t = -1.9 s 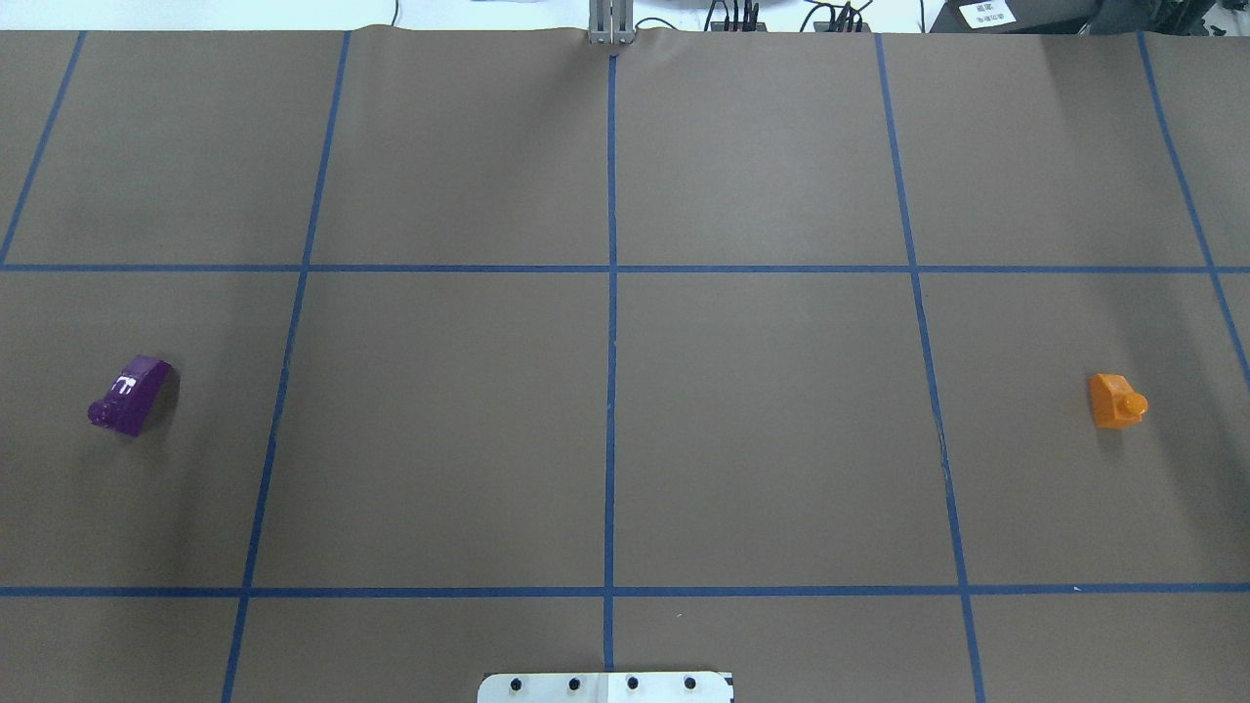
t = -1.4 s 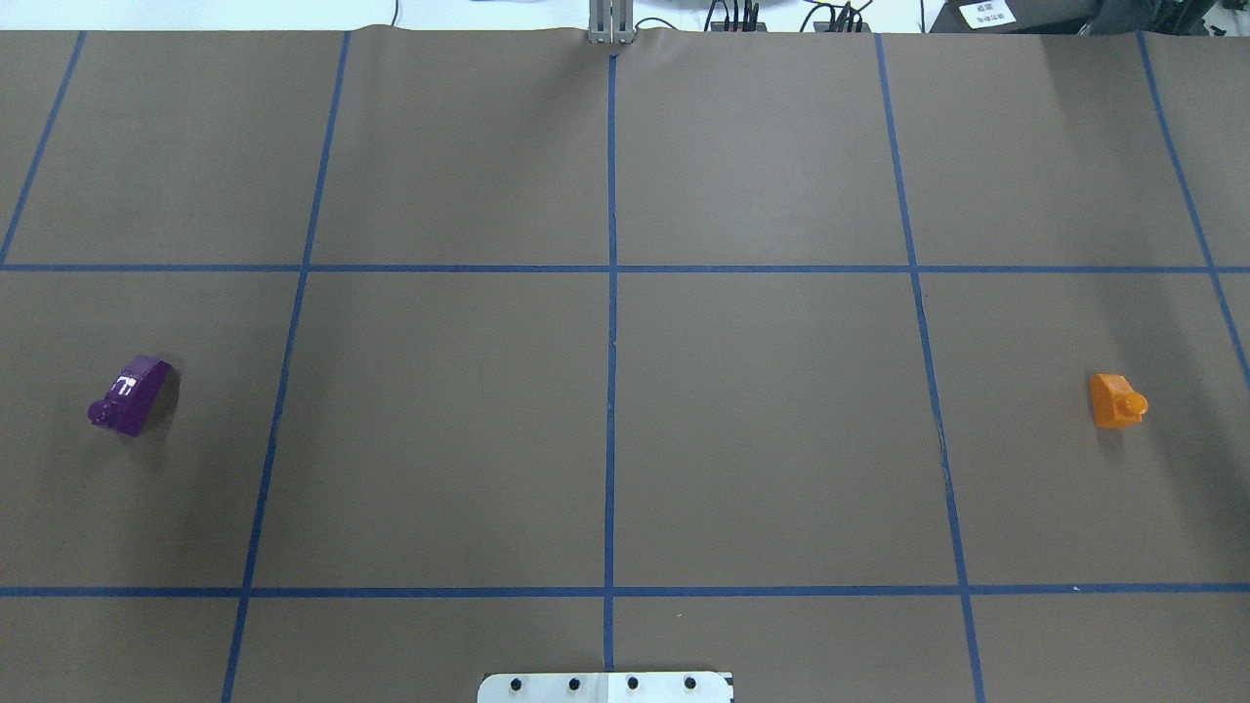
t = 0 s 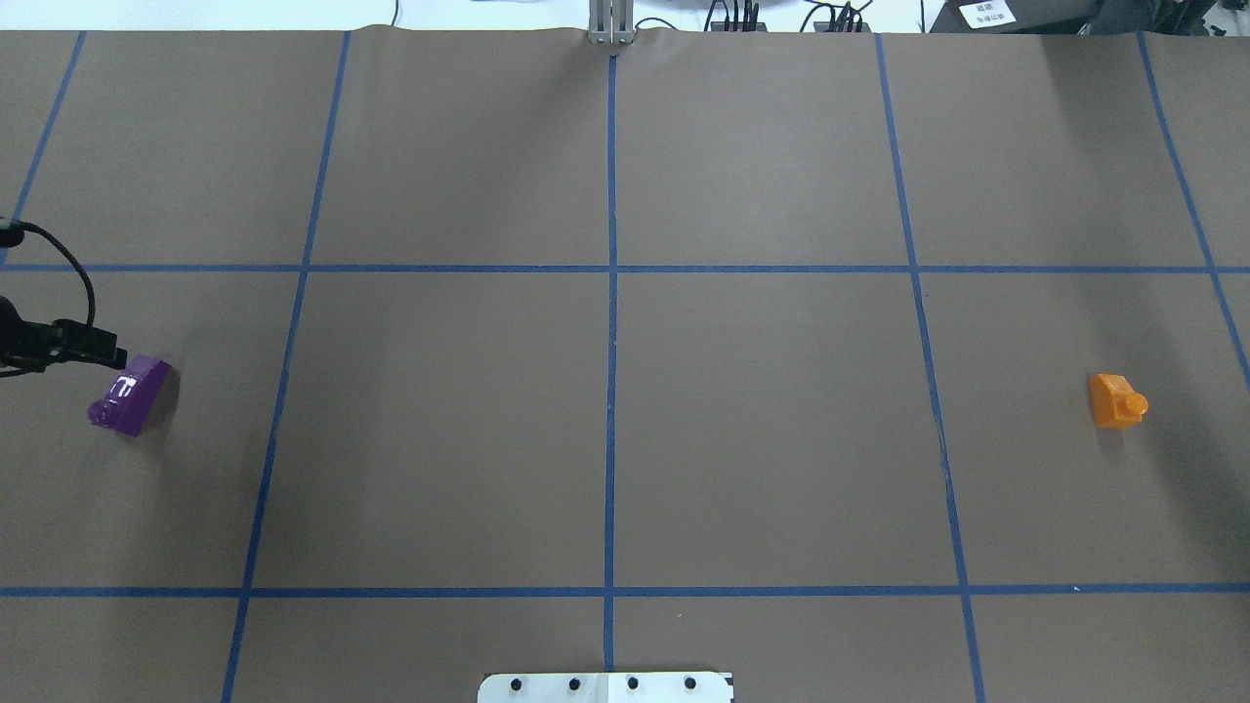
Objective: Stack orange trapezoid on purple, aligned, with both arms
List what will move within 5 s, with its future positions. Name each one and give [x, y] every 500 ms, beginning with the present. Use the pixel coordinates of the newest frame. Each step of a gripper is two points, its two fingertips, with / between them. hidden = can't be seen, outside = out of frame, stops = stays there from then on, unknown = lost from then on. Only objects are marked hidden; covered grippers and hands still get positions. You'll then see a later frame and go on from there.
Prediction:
purple trapezoid block: [131, 394] [131, 394] [132, 394] [160, 386] [298, 324] [464, 267] [525, 286] [587, 305] [609, 312] stops
robot's left gripper: [78, 392]/[152, 392] [86, 408]/[158, 409] [107, 412]/[148, 414] [151, 402]/[177, 403] [310, 316]/[337, 319] [500, 253]/[527, 259] [586, 282]/[611, 289] [599, 313]/[623, 322] [591, 311]/[626, 326] [559, 244]/[628, 266] [468, 134]/[549, 145]
robot's right gripper: outside outside outside outside outside outside [1242, 216]/outside [1223, 206]/outside [1217, 201]/outside [1152, 207]/[1222, 191] [1108, 297]/[1181, 288]

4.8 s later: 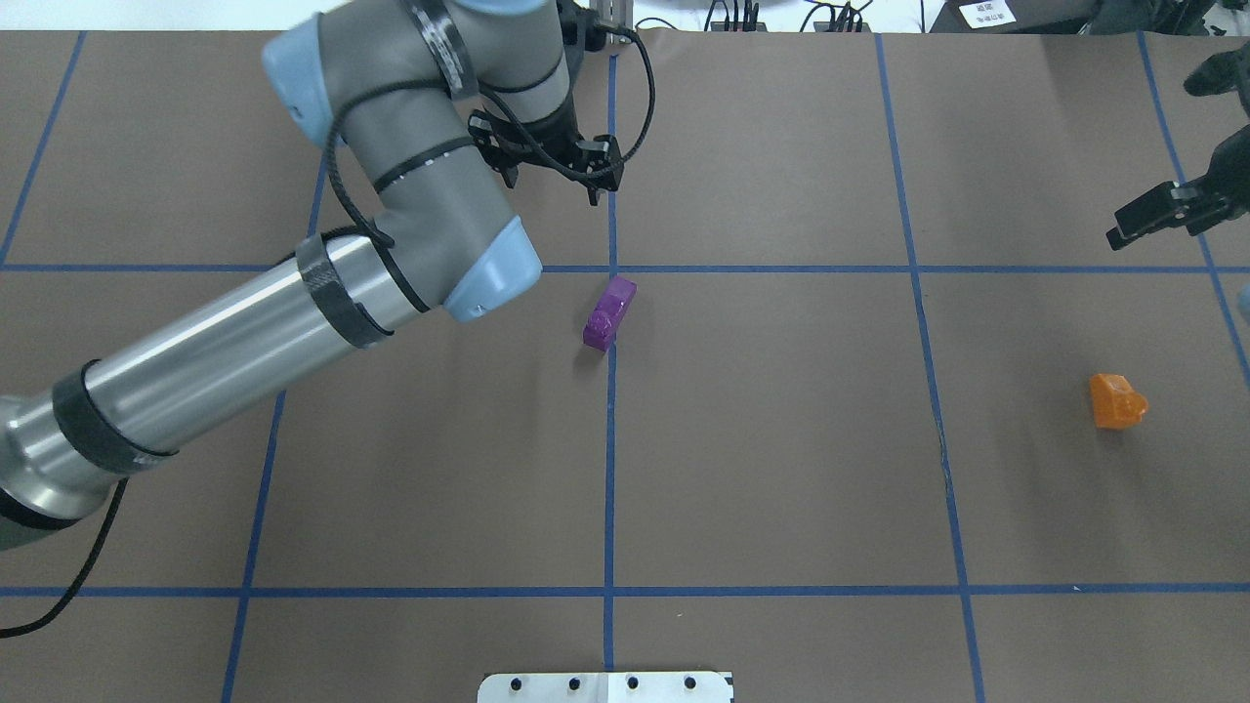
orange trapezoid block: [1115, 400] [1115, 400] [1115, 400] [1115, 400] [1115, 400] [1115, 400] [1114, 400] [1078, 369] [950, 301] [761, 249] [656, 269]
robot's left gripper: [512, 176]/[588, 192] [409, 123]/[491, 133] [350, 127]/[431, 142] [344, 132]/[424, 147] [336, 140]/[416, 154] [335, 141]/[415, 156] [337, 140]/[416, 155] [336, 139]/[416, 154] [281, 153]/[359, 173] [134, 157]/[210, 185] [59, 166]/[138, 195]
robot's right gripper: [1115, 247]/[1187, 234] [1125, 349]/[1197, 343] [1104, 397]/[1175, 391] [1094, 407]/[1161, 402] [1094, 402]/[1151, 398] [1092, 405]/[1149, 401] [1094, 412]/[1142, 409] [1088, 403]/[1115, 404] [941, 299]/[970, 301] [712, 259]/[741, 265] [597, 281]/[622, 291]

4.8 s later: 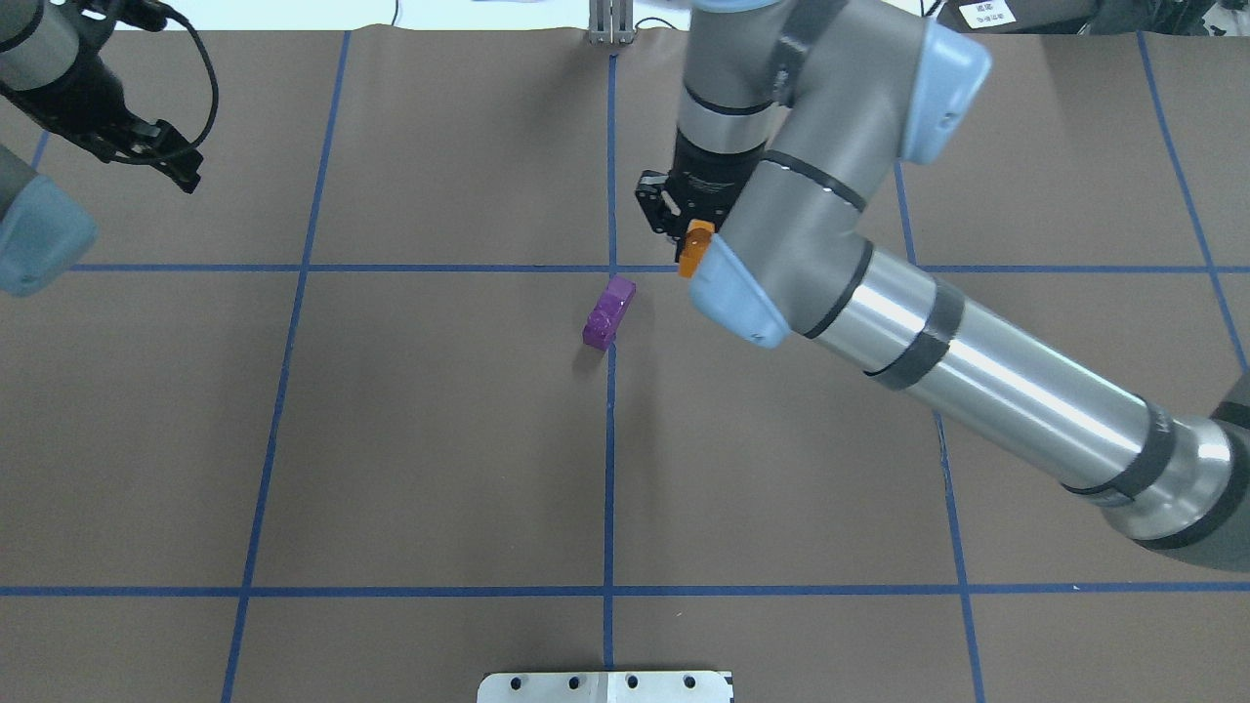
orange trapezoid block: [697, 248] [606, 295] [598, 300] [599, 302] stops
robot's right gripper: [625, 268]/[652, 276] [589, 298]/[612, 310] [589, 308]/[612, 321] [592, 305]/[614, 319] [587, 310]/[610, 323] [589, 309]/[611, 322] [591, 311]/[612, 324] [591, 315]/[613, 328] [592, 318]/[614, 330] [582, 313]/[611, 329] [564, 263]/[628, 300]

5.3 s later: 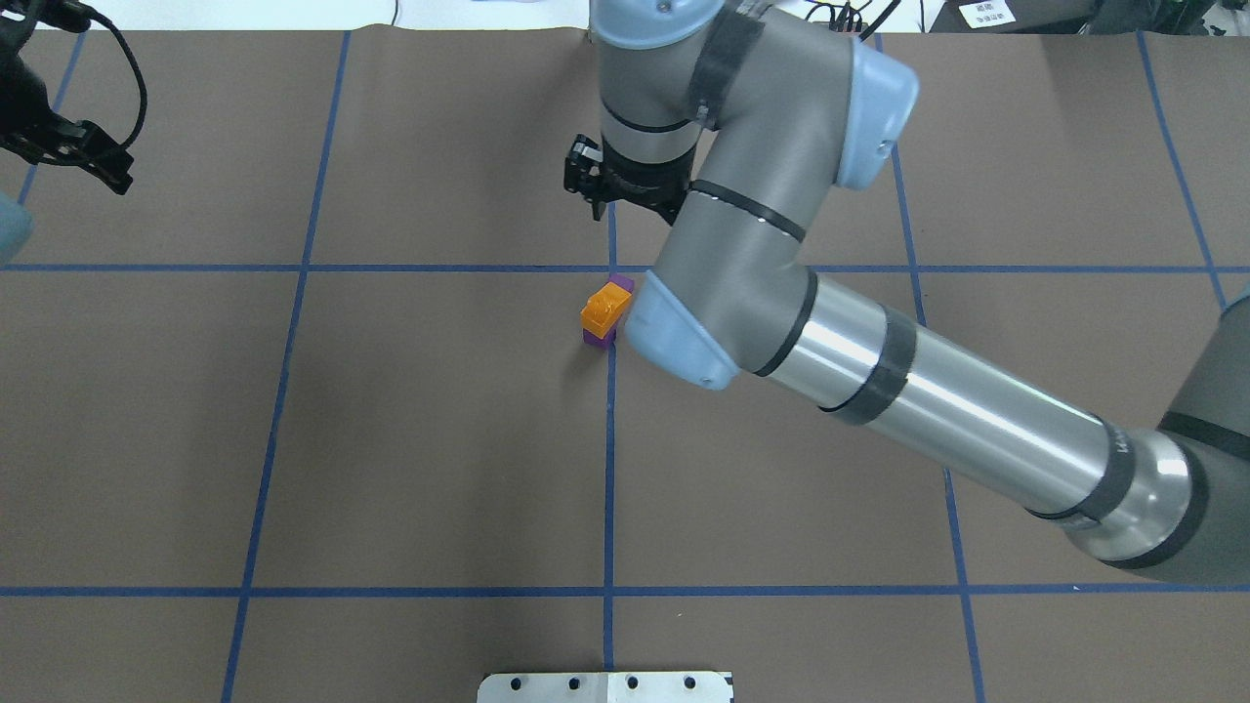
robot's left gripper: [43, 160]/[123, 189] outside outside outside outside outside outside outside outside stops
robot's right gripper: [602, 220]/[679, 251] [840, 203]/[925, 206] [1102, 228]/[1186, 215] [1218, 280]/outside outside outside outside outside outside outside outside

